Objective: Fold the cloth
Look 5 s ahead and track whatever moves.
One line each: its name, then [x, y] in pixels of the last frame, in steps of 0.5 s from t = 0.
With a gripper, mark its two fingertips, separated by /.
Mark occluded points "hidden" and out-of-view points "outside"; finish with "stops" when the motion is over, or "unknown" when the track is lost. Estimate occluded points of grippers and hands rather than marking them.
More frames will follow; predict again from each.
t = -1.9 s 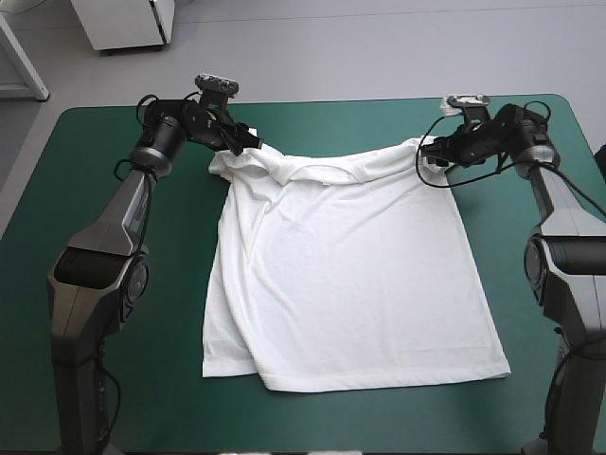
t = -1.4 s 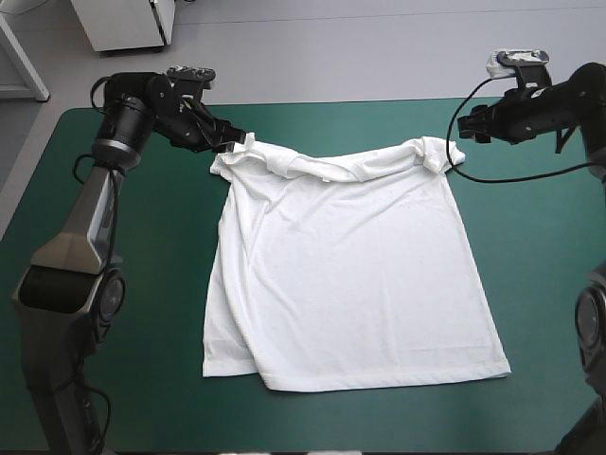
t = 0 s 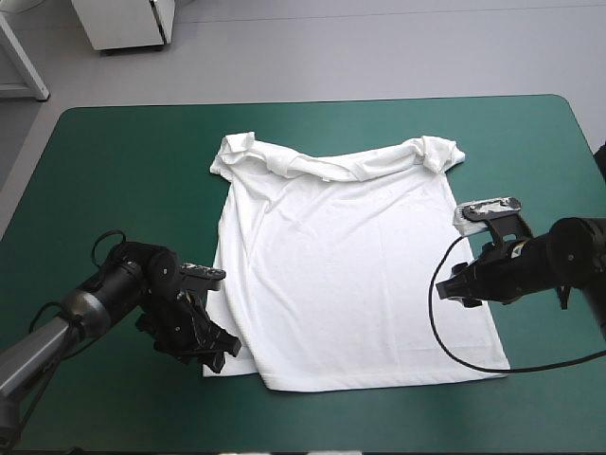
white T-shirt: [348, 270] [348, 270] [348, 270] [348, 270] [348, 270] [348, 267] [348, 252] [351, 213] [346, 184] [323, 169] [311, 118]
left gripper: [217, 372]/[201, 347] [229, 374]/[204, 364] [227, 373]/[222, 369] [227, 374]/[223, 370] [227, 374]/[223, 370] [226, 358]/[222, 354] [230, 313]/[227, 309] [208, 207]/[207, 201] [132, 84]/[130, 75] [76, 21]/[74, 9] outside
right gripper: [454, 271]/[469, 306] [449, 281]/[467, 317] [462, 335]/[479, 367] [476, 351]/[493, 379] [486, 369]/[494, 379] [486, 346]/[491, 352] [488, 293]/[491, 299] [528, 192]/[529, 200] [582, 70]/[584, 82] [591, 0]/[595, 11] outside

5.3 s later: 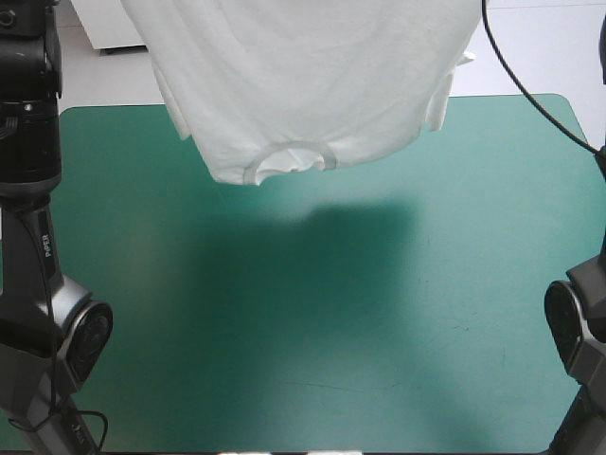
white T-shirt: [303, 71] [312, 91] [322, 150] [332, 209] [334, 272] [331, 286] [331, 291] stops
left gripper: outside outside outside outside [178, 353]/[176, 345] [181, 419]/[179, 413] [180, 447]/[178, 443] [181, 453]/[179, 441] [177, 438]/[176, 416] [176, 344]/[177, 319] [152, 266]/[149, 239]
right gripper: outside outside outside outside [534, 325]/[535, 332] [508, 372]/[510, 379] [494, 414]/[495, 421] [492, 422]/[495, 437] [492, 403]/[489, 436] [492, 329]/[500, 364] [474, 234]/[487, 267]

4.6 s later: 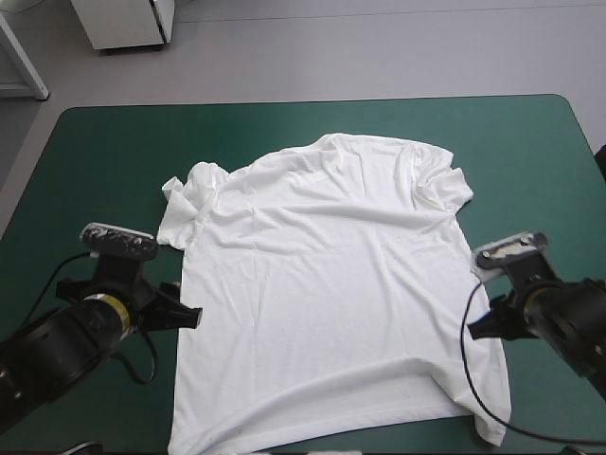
white T-shirt: [331, 292] [331, 292] [331, 292] [331, 292] [331, 292] [331, 292] [331, 292] [332, 292] [333, 292] [332, 285] [330, 260]
left gripper: [176, 310]/[177, 285] [143, 249]/[138, 220] [163, 245]/[149, 220] [184, 270]/[159, 261] [194, 276]/[166, 273] [198, 275]/[173, 276] [200, 273]/[185, 272] [202, 267]/[196, 265] [202, 259]/[198, 256] [191, 239]/[188, 236] [163, 180]/[163, 175]
right gripper: [492, 302]/[506, 337] [466, 207]/[480, 240] [451, 196]/[468, 220] [458, 205]/[484, 210] [458, 209]/[486, 208] [457, 207]/[484, 206] [453, 220]/[479, 219] [450, 236]/[472, 235] [450, 245]/[463, 245] [453, 226]/[458, 229] [486, 163]/[490, 167]

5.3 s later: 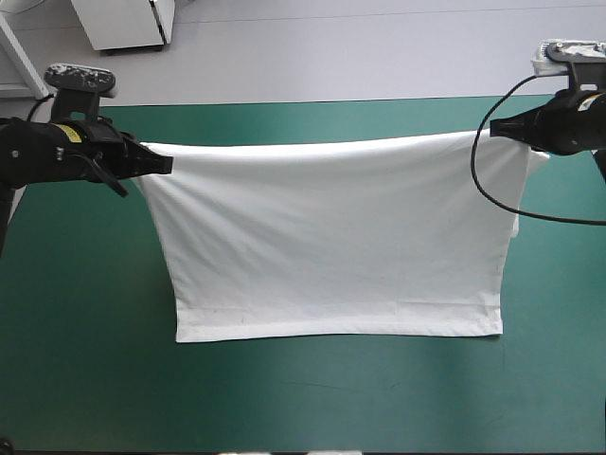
white T-shirt: [336, 235] [326, 183] [321, 137] [326, 96] [331, 170] [329, 226] [327, 263] [328, 275] stops
left gripper: [144, 156]/[144, 151] [120, 109]/[120, 102] [130, 33]/[128, 25] [154, 27]/[153, 20] [179, 157]/[179, 151] [184, 267]/[183, 262] [175, 334]/[174, 328] [177, 360]/[168, 351] [171, 343]/[171, 311] [162, 345]/[165, 313] [180, 351]/[166, 339]
right gripper: [524, 140]/[526, 146] [533, 63]/[535, 70] [501, 11]/[502, 19] [487, 7]/[489, 14] [479, 115]/[480, 122] [469, 243]/[471, 249] [482, 312]/[485, 318] [488, 330]/[501, 328] [494, 329]/[512, 327] [483, 332]/[503, 331] [483, 332]/[503, 331]

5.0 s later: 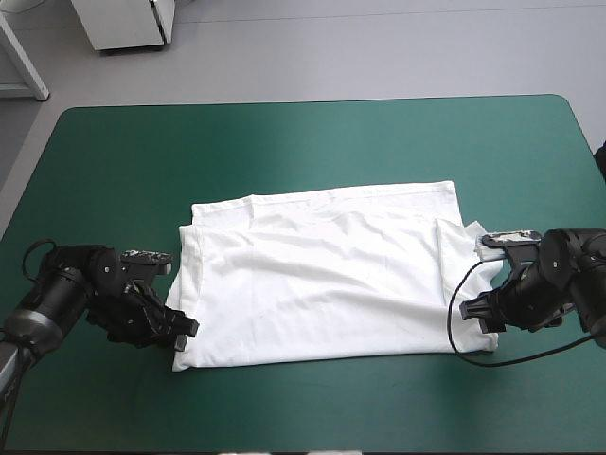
white T-shirt: [329, 277] [329, 277] [329, 277] [329, 277] [329, 277] [329, 277] [330, 270] [333, 252] [335, 233] stops
left gripper: [180, 351]/[166, 339] [189, 355]/[171, 348] [193, 357]/[179, 352] [192, 355]/[186, 351] [193, 354]/[187, 350] [193, 352]/[187, 348] [189, 336]/[184, 332] [181, 298]/[179, 293] [173, 259]/[173, 254] [184, 242]/[184, 237] [191, 224]/[189, 219]
right gripper: [483, 332]/[503, 331] [481, 334]/[501, 331] [479, 335]/[506, 332] [474, 335]/[511, 333] [469, 338]/[502, 338] [472, 343]/[493, 342] [478, 325]/[485, 324] [482, 276]/[487, 277] [486, 227]/[490, 231] [470, 202]/[475, 204] [449, 194]/[454, 195]

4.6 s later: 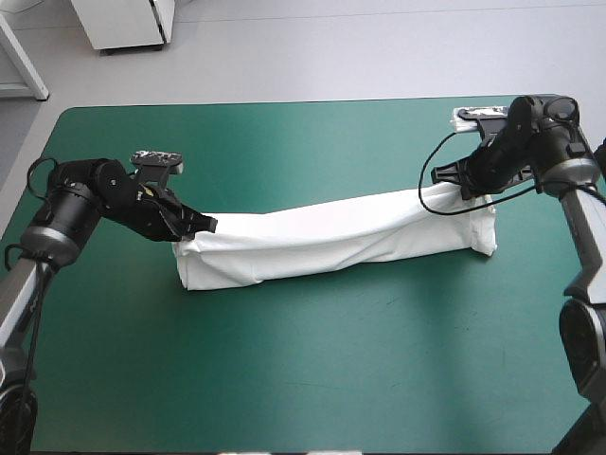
left gripper: [189, 240]/[189, 234] [191, 219]/[189, 214] [198, 225]/[194, 221] [194, 230]/[180, 222] [217, 181]/[222, 152] [295, 197]/[283, 184] [336, 218]/[333, 213] [337, 234]/[334, 230] stops
right gripper: [464, 197]/[469, 198] [444, 193]/[448, 194] [438, 192]/[445, 191] [444, 187]/[474, 189] [488, 151]/[502, 151] [501, 189]/[516, 188] [509, 192]/[524, 191] [472, 209]/[495, 215] [453, 207]/[480, 217] [440, 207]/[469, 215] [442, 218]/[449, 222]

